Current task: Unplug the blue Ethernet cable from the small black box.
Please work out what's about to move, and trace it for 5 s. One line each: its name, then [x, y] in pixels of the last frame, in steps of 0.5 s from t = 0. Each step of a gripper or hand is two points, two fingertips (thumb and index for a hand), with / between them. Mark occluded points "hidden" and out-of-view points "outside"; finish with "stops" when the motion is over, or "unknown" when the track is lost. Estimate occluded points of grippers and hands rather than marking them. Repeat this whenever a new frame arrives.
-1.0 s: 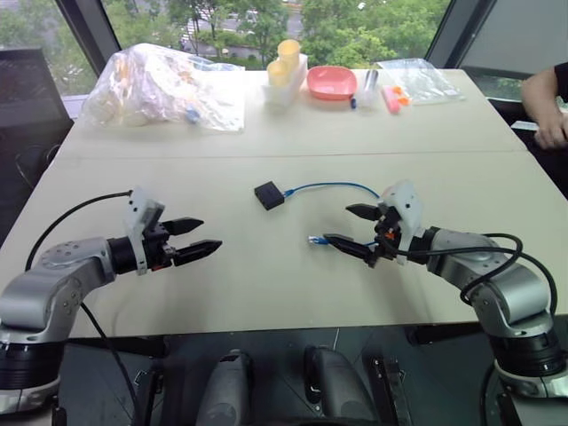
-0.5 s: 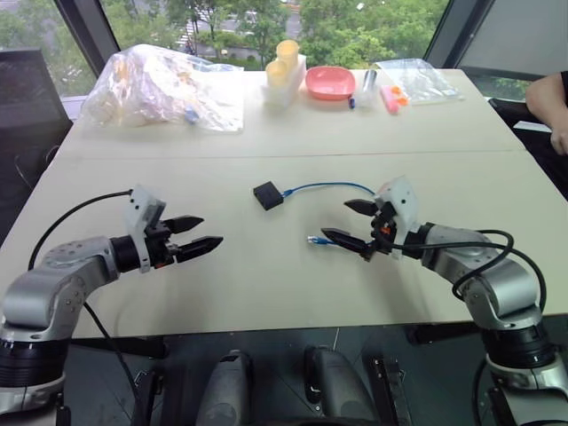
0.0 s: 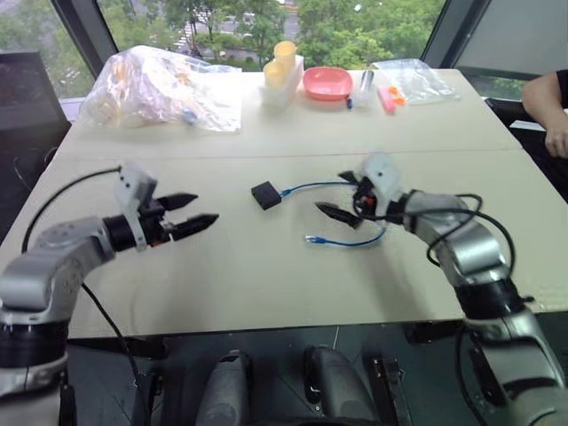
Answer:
small black box: [266, 196] [266, 196] [264, 196] [255, 198] [256, 194] [276, 118] [282, 97] [278, 97] [268, 99] stops
blue Ethernet cable: [343, 213] [343, 213] [343, 213] [333, 213] [333, 211] [342, 174] [342, 164] [340, 163] [336, 163] [342, 163] [362, 168]
left gripper: [199, 196]/[219, 216] [194, 184]/[215, 205] [185, 198]/[209, 217] [187, 195]/[212, 213] [174, 183]/[201, 200] [223, 136]/[240, 140] [261, 105]/[268, 104] [270, 99]/[275, 95] [266, 102]/[270, 98] [260, 100]/[264, 97] [265, 101]/[268, 97]
right gripper: [337, 175]/[314, 203] [302, 170]/[286, 192] [291, 176]/[288, 197] [272, 181]/[280, 201] [274, 188]/[277, 194] [301, 115]/[301, 122] [310, 95]/[309, 102] [321, 104]/[311, 116] [338, 121]/[315, 142] [321, 155]/[299, 162] [301, 113]/[302, 123]
human hand: [566, 142]/[565, 156] [566, 139]/[565, 154] [566, 138]/[564, 154] [561, 134]/[558, 153] [561, 131]/[557, 150] [566, 134]/[565, 151] [566, 150]/[565, 166] [566, 153]/[564, 169] stops

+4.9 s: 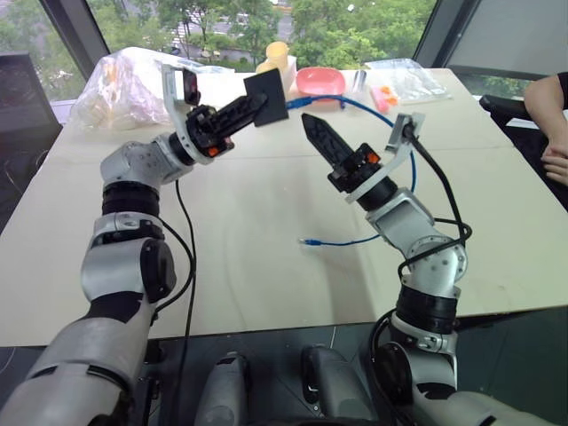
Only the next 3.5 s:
small black box: [266, 98] [272, 105] [274, 111] [274, 115] [279, 131] [294, 144] [301, 167] [297, 186]
blue Ethernet cable: [362, 167] [362, 170] [367, 175] [370, 179] [383, 199] [390, 219] [382, 226] [382, 226]
left gripper: [264, 99]/[267, 96] [270, 107]/[273, 104] [271, 114]/[276, 110] [273, 117]/[276, 115] [278, 131]/[280, 135] [291, 140]/[295, 149] [294, 159]/[303, 170] [280, 158]/[302, 180]
right gripper: [303, 114]/[304, 124] [293, 108]/[295, 116] [294, 111]/[296, 117] [301, 115]/[303, 121] [334, 138]/[334, 143] [352, 161]/[350, 170] [325, 184]/[329, 192] [324, 181]/[328, 190]

